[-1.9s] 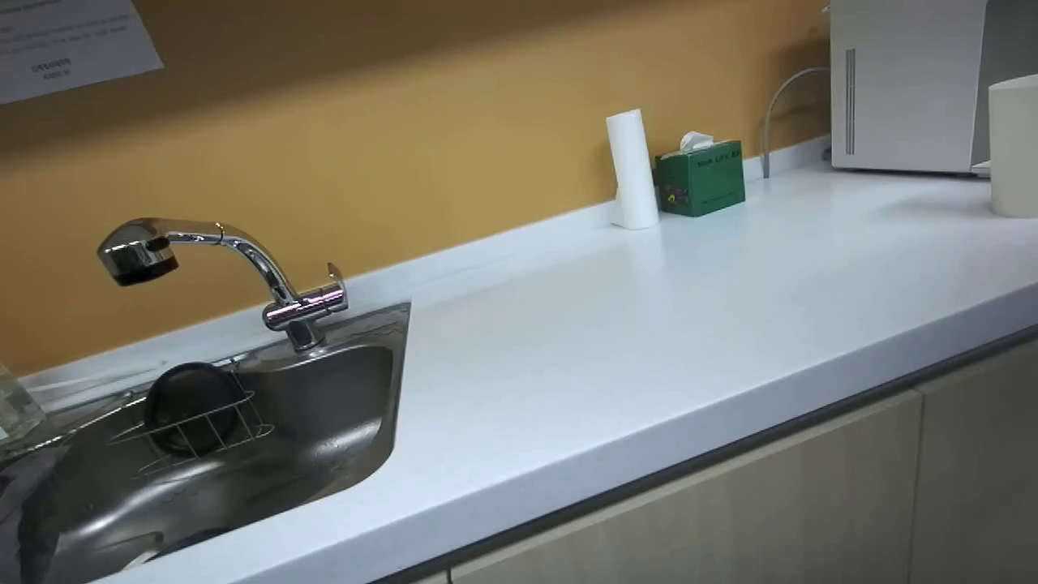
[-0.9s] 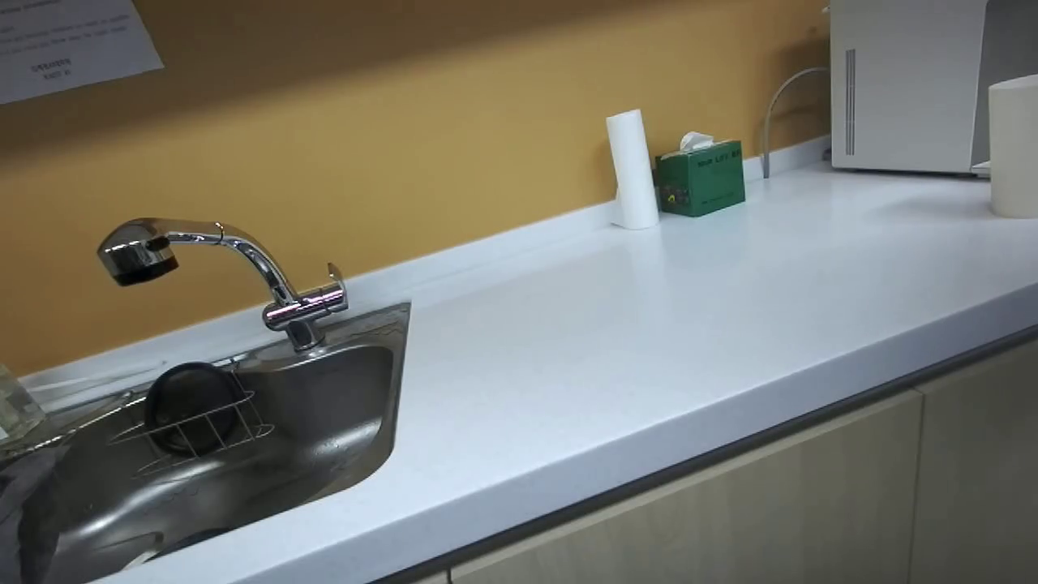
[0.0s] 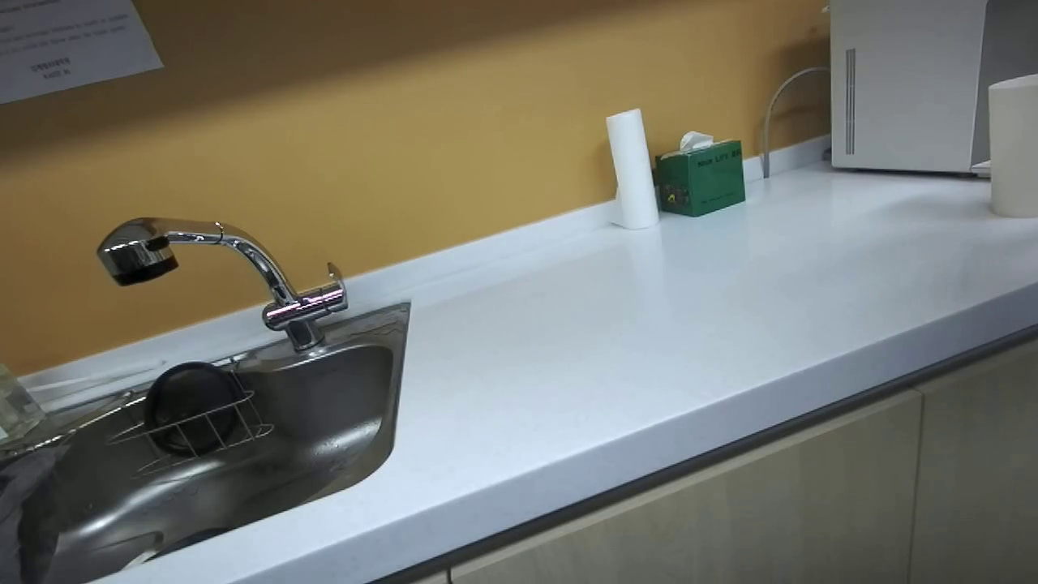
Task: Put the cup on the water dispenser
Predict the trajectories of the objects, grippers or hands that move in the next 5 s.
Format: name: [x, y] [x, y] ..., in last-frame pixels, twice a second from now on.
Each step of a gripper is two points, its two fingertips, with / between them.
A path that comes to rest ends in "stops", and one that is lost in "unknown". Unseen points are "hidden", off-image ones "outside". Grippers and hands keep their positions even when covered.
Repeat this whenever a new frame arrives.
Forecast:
black robot gripper: outside outside outside [1034, 124]/[1032, 85] [1025, 122]/[1023, 89] [1036, 75]/[1031, 65] outside [1018, 73]/[1028, 39] outside outside outside

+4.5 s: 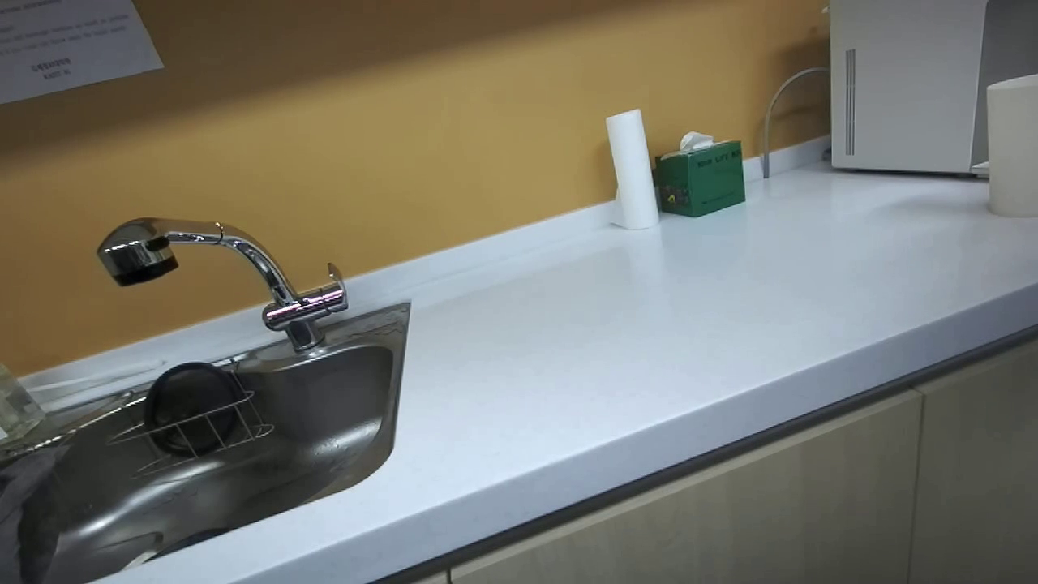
cream plastic cup: [1027, 144] [1027, 144] [1027, 144] [1027, 144] [1019, 146] [1011, 146] [1009, 145] [1004, 145] [990, 144] [982, 142] [1014, 125]
black robot gripper: outside outside outside [1030, 138]/[1032, 104] [1006, 135]/[1007, 103] [985, 126]/[987, 99] [991, 116]/[992, 93] [981, 122]/[981, 101] [961, 131]/[960, 109] [956, 127]/[955, 107] [994, 108]/[993, 86]

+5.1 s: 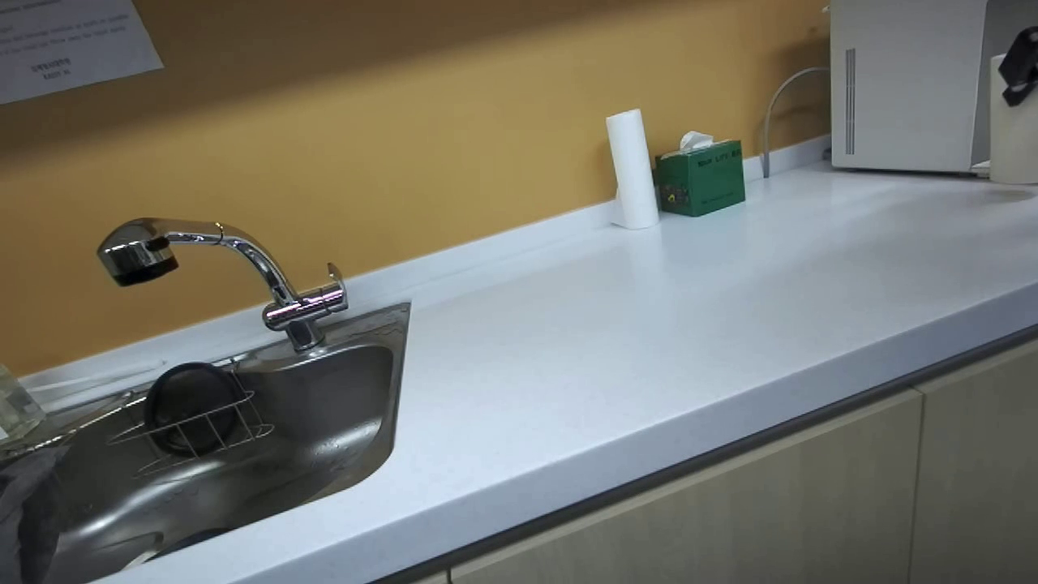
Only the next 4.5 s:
cream plastic cup: [1027, 118] hidden hidden [1036, 94] hidden hidden [1036, 97] hidden hidden hidden
black robot gripper: [1009, 101]/[1007, 78] outside outside outside outside outside outside [1036, 60]/[1035, 47] stops

